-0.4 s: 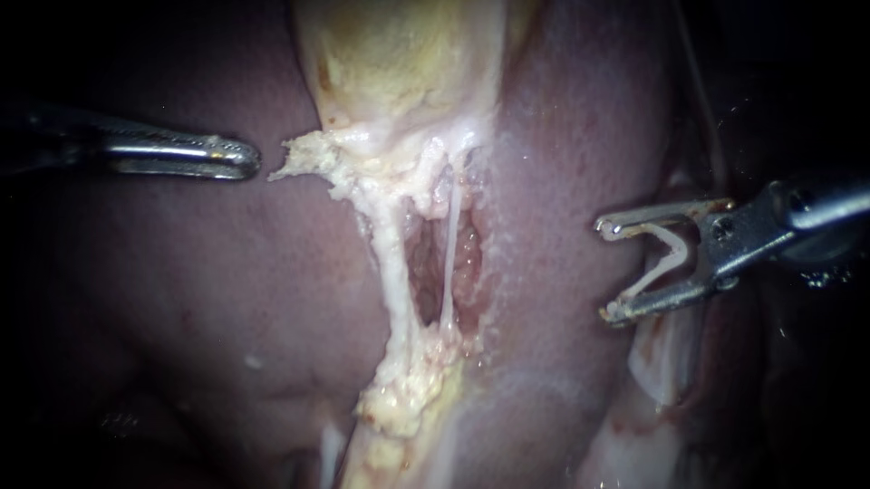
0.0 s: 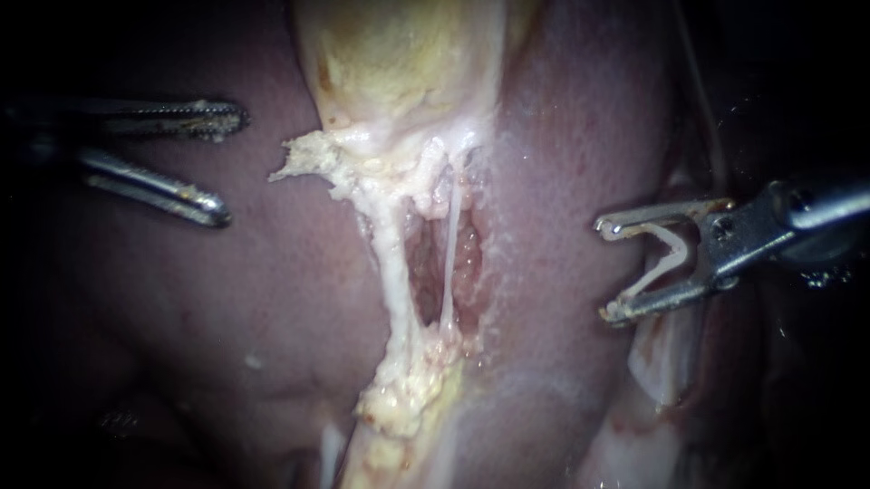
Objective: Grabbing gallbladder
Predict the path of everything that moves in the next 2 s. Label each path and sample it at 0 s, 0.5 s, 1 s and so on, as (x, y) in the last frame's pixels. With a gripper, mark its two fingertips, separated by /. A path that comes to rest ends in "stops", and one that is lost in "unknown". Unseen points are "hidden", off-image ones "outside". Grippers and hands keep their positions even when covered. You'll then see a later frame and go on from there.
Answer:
yellowish gallbladder: (397, 82) (397, 82) (405, 79) (375, 75) (356, 73)
left gripper: (245, 118)/(227, 216) (298, 95)/(284, 206) (337, 132)/(348, 185) (286, 121)/(290, 148) (256, 114)/(256, 126)

